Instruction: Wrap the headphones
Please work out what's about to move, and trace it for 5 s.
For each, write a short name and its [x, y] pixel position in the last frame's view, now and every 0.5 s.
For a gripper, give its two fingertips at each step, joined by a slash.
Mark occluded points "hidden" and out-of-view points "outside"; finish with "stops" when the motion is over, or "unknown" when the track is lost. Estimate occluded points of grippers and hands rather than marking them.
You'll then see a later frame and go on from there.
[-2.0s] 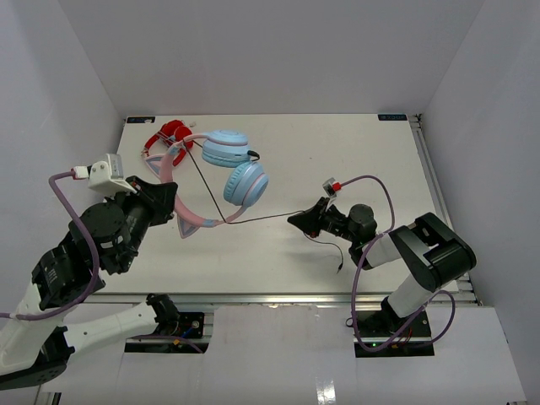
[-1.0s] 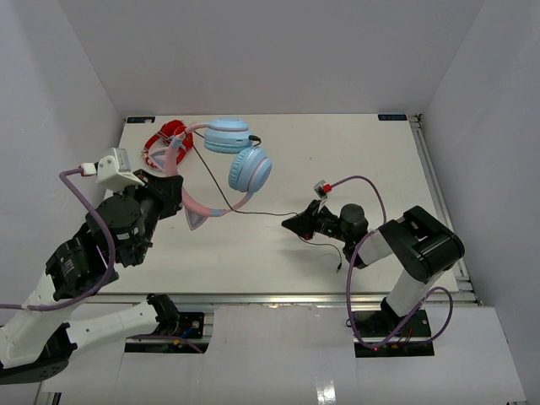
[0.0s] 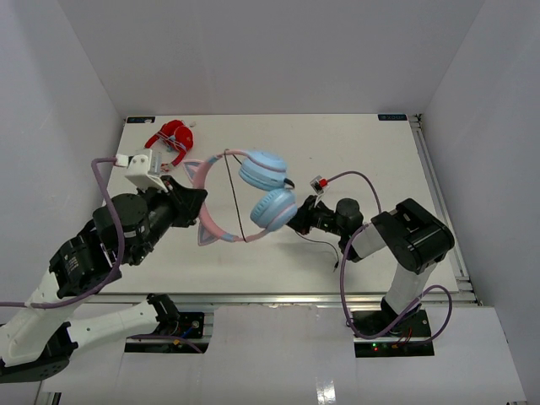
pink and blue cat-ear headphones: [246, 196] [268, 256] [267, 256] [267, 251] [269, 251] [272, 255] [272, 252] [271, 245] [271, 234] [272, 219] [273, 208]
robot's left gripper: [205, 191]/[207, 191] [236, 232]/[237, 233] [234, 236]/[235, 237] [234, 230]/[235, 231] [238, 230]/[239, 231] [243, 232]/[244, 233] [240, 231]/[241, 232] [238, 229]/[239, 229] [237, 217]/[238, 218] [238, 209]/[240, 209] [234, 203]/[236, 203]
robot's right gripper: [279, 217]/[279, 217] [290, 183]/[290, 183] [302, 181]/[302, 181] [297, 190]/[297, 190] [292, 185]/[292, 185] [286, 184]/[286, 184] [286, 181]/[286, 181] [293, 182]/[293, 182] [280, 204]/[280, 204] [272, 231]/[272, 231] [274, 236]/[274, 235]

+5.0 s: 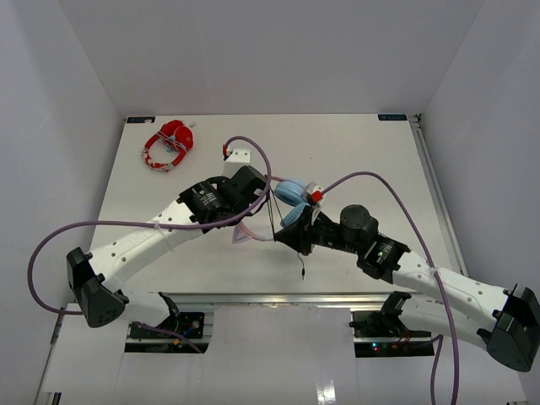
pink and blue cat-ear headphones: [273, 208] [272, 199] [274, 193] [276, 192] [279, 190] [280, 193] [280, 195] [290, 216] [295, 244] [289, 245] [283, 229]
robot's left gripper: [234, 203]/[236, 203] [231, 198]/[233, 198] [231, 195]/[233, 194] [233, 194]/[235, 193] [236, 191]/[237, 191] [238, 195]/[240, 195] [238, 195]/[239, 195] [252, 203]/[253, 203] [274, 221]/[275, 222] [265, 213]/[266, 214] [256, 196]/[257, 197]
robot's right gripper: [273, 236]/[274, 236] [272, 246]/[273, 245] [274, 243]/[275, 242] [275, 248]/[278, 245] [275, 254]/[278, 249] [272, 255]/[276, 250] [275, 256]/[278, 252] [278, 254]/[279, 253] [287, 247]/[287, 247] [297, 248]/[297, 248] [302, 243]/[302, 243]

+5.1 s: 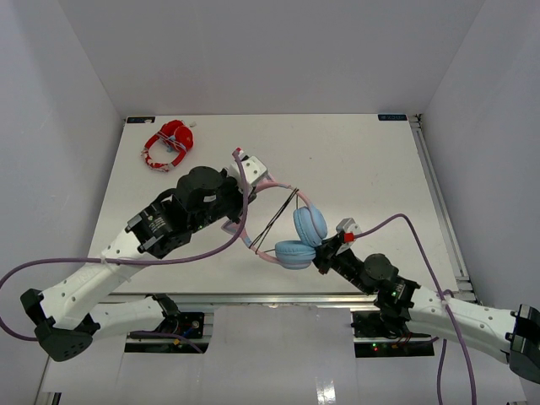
pink and blue cat-ear headphones: [283, 226] [291, 246] [294, 256] [296, 259] [287, 271] [280, 275] [279, 266] [276, 262] [277, 259] [279, 256] [280, 250]
robot's left gripper: [255, 194]/[256, 195] [271, 209]/[272, 210] [278, 218]/[279, 219] [282, 218]/[282, 219] [278, 236]/[278, 237] [276, 238]/[276, 239] [280, 226]/[280, 228] [278, 228]/[278, 229] [280, 228]/[279, 229] [281, 227]/[281, 228] [282, 210]/[282, 223]
robot's right gripper: [301, 242]/[301, 242] [295, 235]/[295, 235] [293, 235]/[293, 235] [287, 231]/[287, 231] [296, 245]/[296, 244] [302, 253]/[302, 253] [305, 249]/[305, 249] [307, 244]/[310, 243] [308, 243]/[310, 242] [310, 241]/[312, 240] [308, 240]/[314, 238]

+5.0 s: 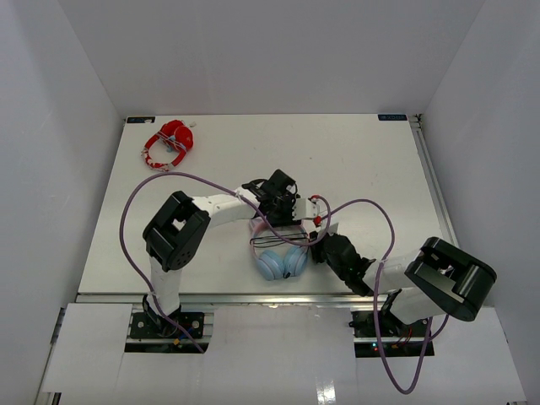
pink and blue cat-ear headphones: [280, 250] [280, 249] [280, 244] [281, 228] [282, 224] stops
robot's left gripper: [282, 211]/[282, 223] [282, 203]/[283, 224] [278, 195]/[283, 218] [276, 162]/[291, 183] [271, 165]/[288, 184] [259, 158]/[282, 171] [261, 185]/[283, 198] [250, 187]/[275, 195] [240, 201]/[265, 204] [240, 208]/[265, 214] [235, 214]/[260, 223]
robot's right gripper: [308, 240]/[314, 238] [312, 236]/[320, 233] [310, 237]/[318, 233] [308, 244]/[316, 240] [305, 244]/[313, 240] [312, 234]/[313, 234] [317, 220]/[317, 220] [316, 218]/[324, 216] [315, 211]/[340, 208] [322, 208]/[349, 205] [324, 211]/[351, 210]

